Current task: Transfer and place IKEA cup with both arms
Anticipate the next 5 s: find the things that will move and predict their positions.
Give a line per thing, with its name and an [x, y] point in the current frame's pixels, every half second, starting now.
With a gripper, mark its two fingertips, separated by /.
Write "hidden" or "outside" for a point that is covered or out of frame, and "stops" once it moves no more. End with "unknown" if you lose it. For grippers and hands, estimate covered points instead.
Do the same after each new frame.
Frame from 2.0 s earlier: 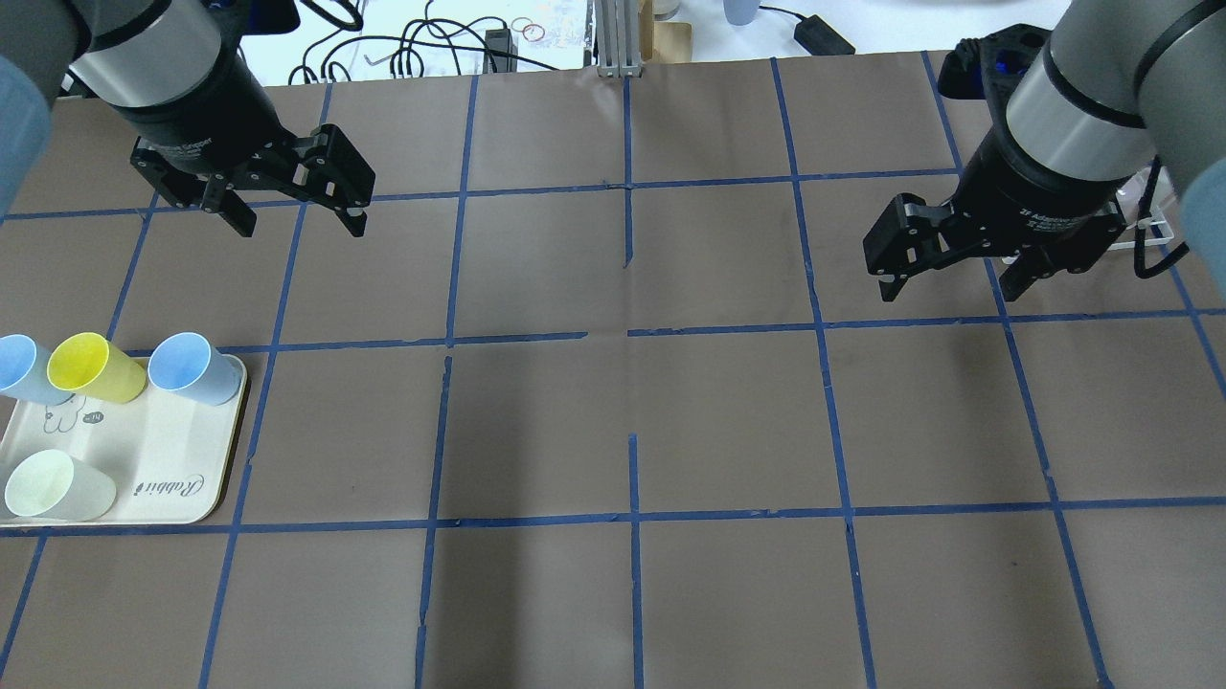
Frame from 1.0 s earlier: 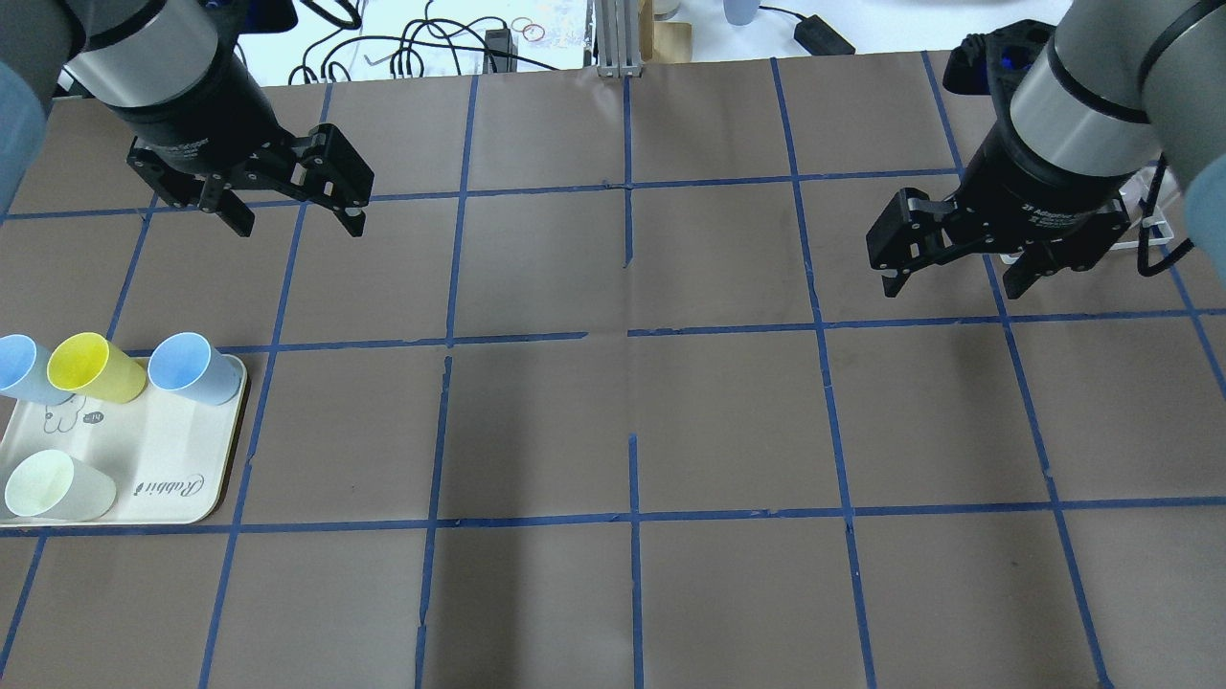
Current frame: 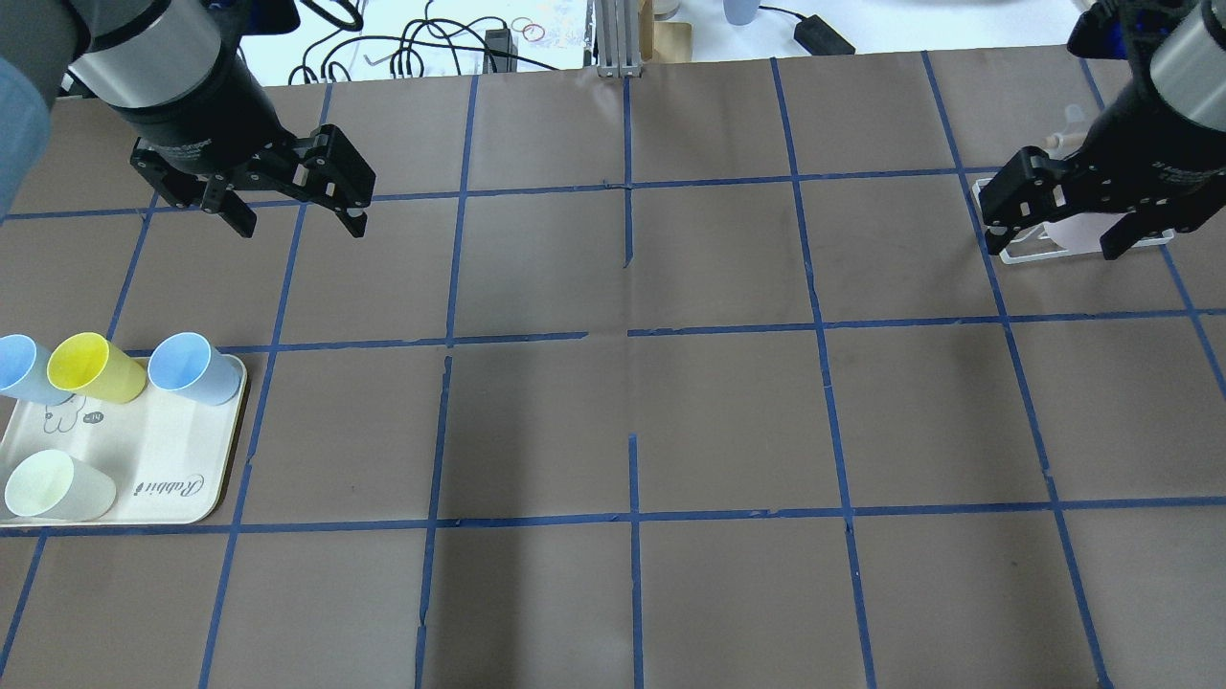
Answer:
pink plastic cup: [1088, 211] [1088, 211] [1088, 211] [1088, 211] [1088, 211] [1088, 211] [1089, 210] [1096, 205] [1103, 201] [1119, 191] [1142, 178]
robot's right gripper: [999, 243]/[1108, 247] [1083, 221]/[1183, 210] [1125, 204]/[1214, 185] [1119, 196]/[1200, 175] [1098, 201]/[1174, 181] [1084, 196]/[1158, 177] [1083, 197]/[1152, 179] [1089, 196]/[1145, 181] [1098, 189]/[1150, 175] [1119, 170]/[1173, 155] [1146, 155]/[1204, 138]

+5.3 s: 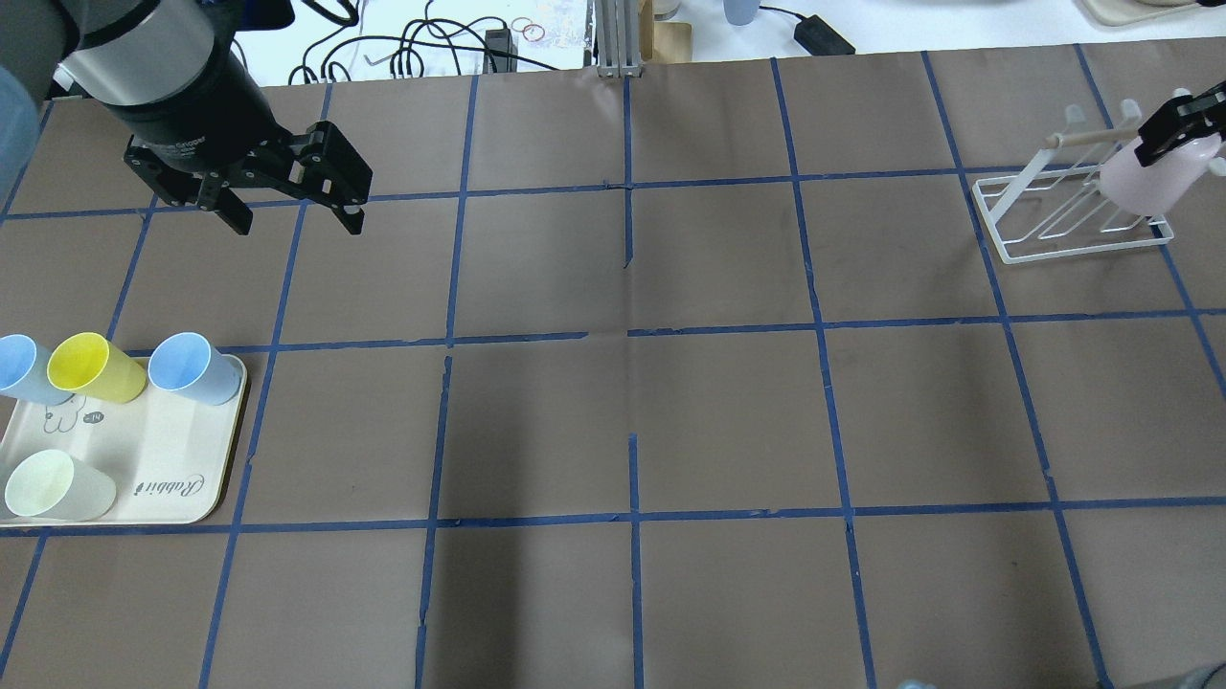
pink plastic cup: [1157, 170] [1009, 178] [861, 186] [723, 175] [679, 121] [676, 65] [636, 81] [620, 88] [621, 93] stops
robot's left gripper: [254, 226]/[356, 225] [292, 231]/[388, 220] [401, 260]/[474, 220] [528, 252]/[565, 176] [545, 227]/[564, 145] [561, 193]/[557, 102] [599, 197]/[598, 105] [602, 193]/[600, 98] [589, 172]/[586, 92] [595, 149]/[594, 116] [596, 135]/[596, 129]
robot's right gripper: [1164, 145]/[1224, 128] [1061, 148]/[1125, 134] [853, 159]/[915, 162] [709, 140]/[765, 172] [699, 28]/[726, 104] [702, 32]/[701, 116] [647, 46]/[648, 132] [643, 45]/[644, 131] [644, 52]/[645, 137] stops

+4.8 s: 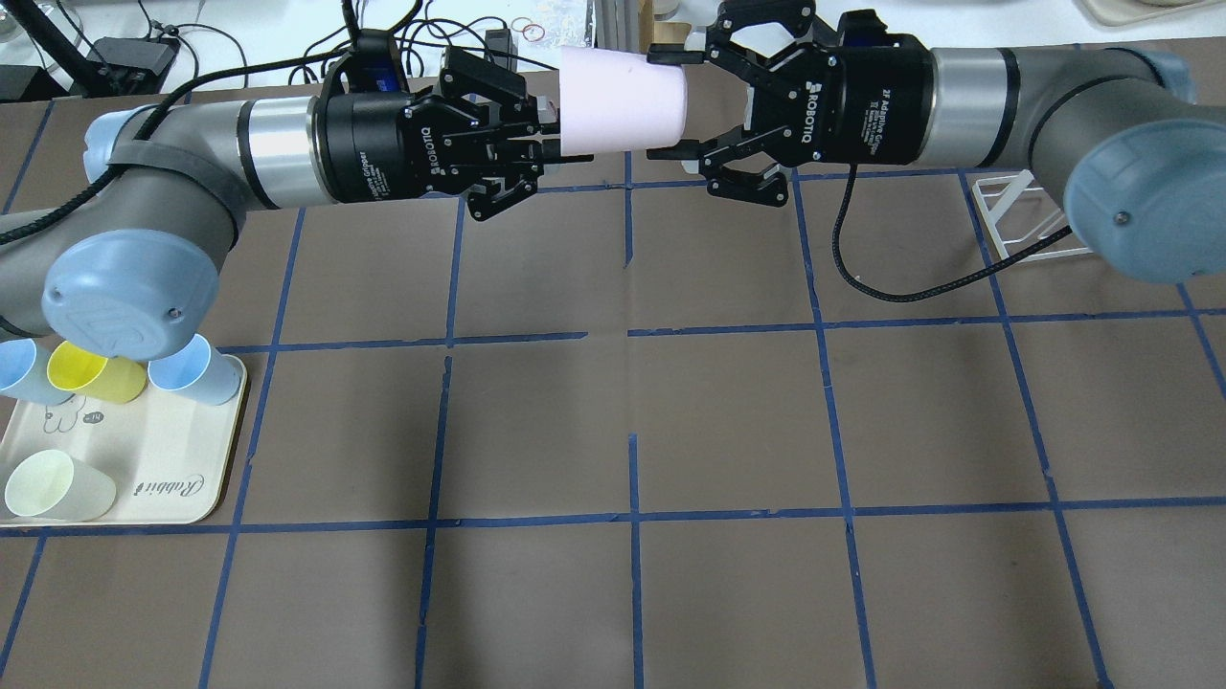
pink plastic cup: [623, 101] [624, 98] [620, 93] [597, 123] [530, 209] [376, 314] [224, 395] [153, 444] [143, 458] [150, 461] [157, 465]
robot's left gripper: [596, 144]/[595, 122] [596, 134]/[596, 128] [595, 130]/[595, 126] [574, 156]/[575, 152] [480, 251]/[482, 249] [348, 321]/[350, 320] [193, 396]/[195, 395] [107, 444]/[109, 444] [111, 460]/[113, 460] [121, 461]/[123, 462] [128, 464]/[130, 464]
robot's right gripper: [645, 59]/[646, 143] [646, 58]/[647, 144] [674, 21]/[672, 145] outside/[793, 116] [836, 128]/[871, 223] [894, 212]/[972, 278] [902, 269]/[1011, 301] [881, 284]/[990, 306] [884, 279]/[994, 299] [881, 285]/[991, 304] [883, 293]/[994, 305]

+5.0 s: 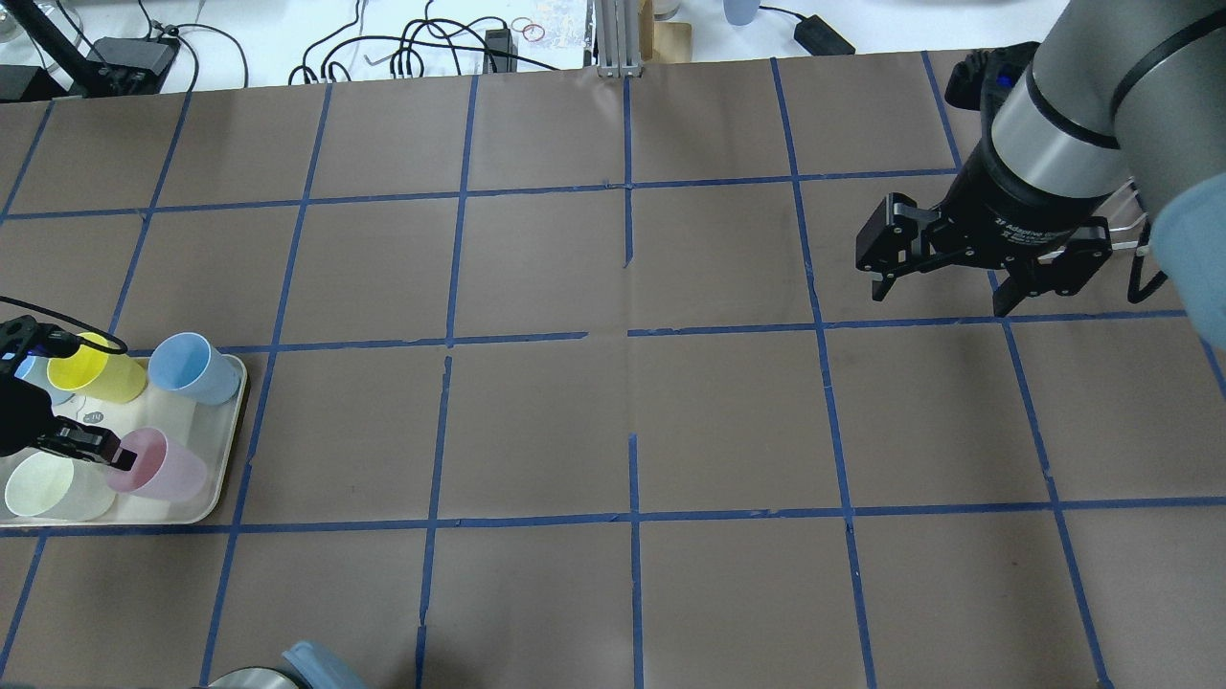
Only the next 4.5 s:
robot's left gripper: [128, 464]/[130, 464] [132, 465]/[134, 466] [134, 466]/[139, 466] [124, 464]/[147, 467] [78, 440]/[135, 448] [90, 365]/[158, 370] [204, 283]/[292, 279] [289, 250]/[390, 246] [283, 198]/[384, 196] [277, 258]/[379, 261]

